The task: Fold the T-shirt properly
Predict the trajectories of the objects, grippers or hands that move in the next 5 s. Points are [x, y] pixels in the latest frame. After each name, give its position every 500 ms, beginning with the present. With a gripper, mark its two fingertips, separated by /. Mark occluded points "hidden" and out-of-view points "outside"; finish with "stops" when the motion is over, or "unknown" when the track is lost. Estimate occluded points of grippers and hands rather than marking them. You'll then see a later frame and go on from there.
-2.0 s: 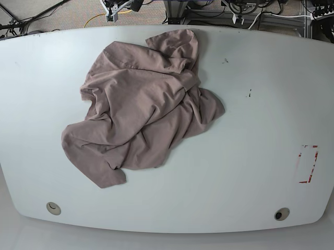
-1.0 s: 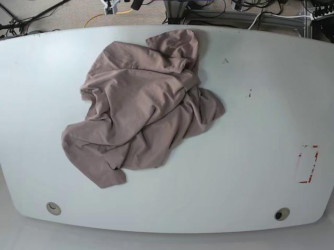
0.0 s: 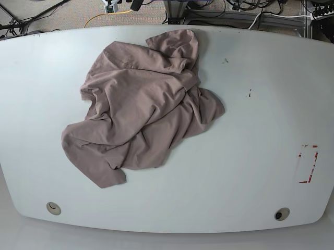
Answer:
robot's left gripper: [231, 1]/outside outside [266, 0]/outside [271, 16]/[254, 11] [270, 30]/[252, 25] [270, 38]/[252, 34] [263, 40]/[244, 37] [265, 51]/[246, 47] [266, 50]/[247, 47] [266, 51]/[247, 47] [279, 62]/[260, 60]
robot's right gripper: [128, 1]/[120, 2] outside outside [107, 5]/[98, 5] [110, 43]/[93, 42] [96, 69]/[79, 66] [88, 71]/[76, 67] [104, 73]/[93, 69] [93, 77]/[83, 71] [94, 85]/[84, 79] [103, 79]/[102, 78]

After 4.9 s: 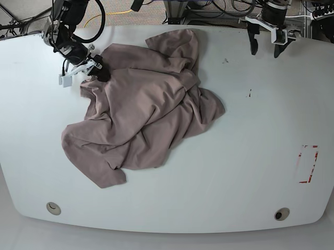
mauve T-shirt: [140, 106] [138, 106] [132, 106] [131, 106] [138, 111] [144, 117] [150, 121] [151, 118] stops
robot's left gripper: [277, 59]/[258, 56] [265, 82]/[246, 80] [219, 74]/[202, 64] [199, 59]/[185, 45] [189, 60]/[183, 53] [233, 80]/[231, 79] [272, 119]/[271, 118] [266, 110]/[251, 98] [281, 106]/[265, 97] [281, 102]/[266, 98] [268, 98]/[253, 95]
robot's right gripper: [105, 81]/[101, 79] [96, 82]/[96, 82] [66, 90]/[66, 90] [64, 94]/[63, 94] [66, 92]/[65, 92] [65, 101]/[65, 100] [69, 101]/[69, 101] [66, 101]/[66, 100] [70, 100]/[70, 100] stops

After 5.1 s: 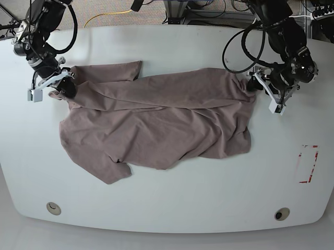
mauve T-shirt: [152, 116] [152, 116] [152, 116] [152, 116] [151, 117] [146, 126] [159, 148] [179, 192] [176, 214] [154, 175] [157, 144]
robot's left gripper: [267, 98]/[253, 94] [278, 101]/[263, 98] [271, 94]/[257, 91] [253, 96]/[243, 93] [255, 100]/[254, 99] [290, 137]/[289, 137] [291, 192]/[290, 192] [315, 245]/[314, 245] outside [287, 211]/[286, 211] [287, 135]/[286, 134]
robot's right gripper: [71, 97]/[70, 97] [71, 97]/[70, 97] [71, 97]/[70, 97] [71, 97]/[70, 97] [71, 97]/[70, 97] [57, 116]/[56, 116] [52, 166]/[51, 166] [44, 225]/[43, 225] outside [57, 187]/[56, 187] [66, 128]/[65, 128]

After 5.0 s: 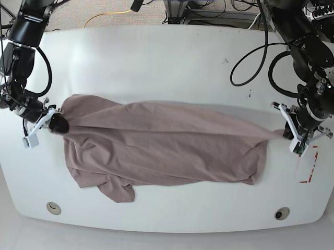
mauve T-shirt: [157, 145] [157, 133] [158, 120] [158, 114] [156, 117] [155, 120] stops
robot's left gripper: [286, 140]/[285, 139] [287, 86]/[286, 85] [304, 71]/[303, 71] [300, 110]/[299, 109] [275, 129]/[275, 129] [273, 130]/[272, 130] [275, 128]/[274, 128] [275, 126]/[274, 126] [275, 126]/[274, 126] [274, 120]/[274, 120] [275, 118]/[274, 118]
robot's right gripper: [66, 131]/[65, 131] [72, 87]/[72, 87] [77, 68]/[77, 68] [70, 77]/[70, 77] [68, 96]/[68, 96] [65, 97]/[65, 97] [61, 103]/[51, 98] [72, 72]/[62, 67] [87, 71]/[81, 67] [82, 71]/[82, 71] [70, 88]/[69, 88]

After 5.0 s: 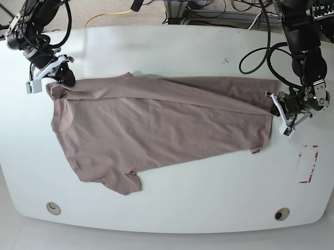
mauve T-shirt: [156, 122] [156, 122] [156, 123] [156, 123] [156, 123] [156, 123] [156, 123] [156, 123] [161, 109] [168, 92] [166, 90]
robot's left gripper: [275, 118]/[274, 118] [276, 116]/[275, 116] [276, 116]/[275, 116] [276, 117]/[275, 116] [283, 124]/[272, 117] [285, 108]/[273, 103] [281, 107]/[269, 102] [273, 102]/[269, 101] [281, 84]/[278, 83] [302, 69]/[299, 68] [306, 66]/[303, 65]
robot's right gripper: [70, 88]/[69, 88] [67, 108]/[67, 108] [72, 122]/[71, 122] [68, 129]/[63, 127] [61, 106]/[50, 103] [60, 95]/[47, 95] [65, 94]/[59, 94] [64, 91]/[63, 91] [66, 82]/[65, 82] [72, 59]/[71, 60] [78, 50]/[69, 55]

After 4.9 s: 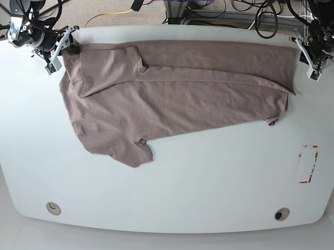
robot's left gripper: [306, 66]/[303, 65] [312, 91]/[299, 85] [299, 130]/[285, 125] [285, 140]/[271, 136] [274, 138]/[260, 133] [274, 138]/[260, 133] [272, 139]/[253, 132] [272, 134]/[253, 128] [272, 132]/[254, 125] [273, 132]/[254, 126] [271, 135]/[263, 133]
robot's right gripper: [77, 50]/[69, 54] [66, 68]/[51, 74] [63, 107]/[47, 111] [73, 138]/[58, 140] [90, 138]/[76, 140] [100, 139]/[92, 141] [99, 139]/[90, 141] [87, 141]/[73, 140] [102, 141]/[89, 142] [97, 140]/[94, 140] [97, 140]/[94, 140]

